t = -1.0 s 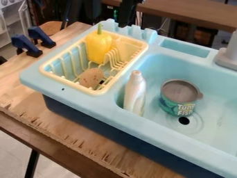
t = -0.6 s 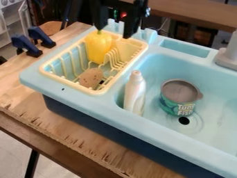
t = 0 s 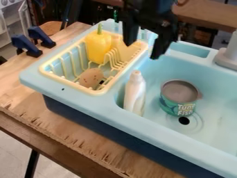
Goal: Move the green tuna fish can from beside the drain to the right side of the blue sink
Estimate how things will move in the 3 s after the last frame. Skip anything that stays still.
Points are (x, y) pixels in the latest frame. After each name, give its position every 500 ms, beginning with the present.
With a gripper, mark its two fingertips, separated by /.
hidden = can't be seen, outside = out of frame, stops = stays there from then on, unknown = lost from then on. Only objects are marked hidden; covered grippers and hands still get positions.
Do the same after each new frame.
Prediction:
green tuna fish can: (180, 98) (180, 98) (180, 98) (182, 99) (191, 103) (214, 114) (219, 119)
black robot gripper: (128, 46)/(153, 59) (146, 68)/(171, 83) (150, 79)/(174, 94) (157, 87)/(181, 102) (171, 94)/(197, 107) (192, 100)/(219, 117) (186, 92)/(215, 108)

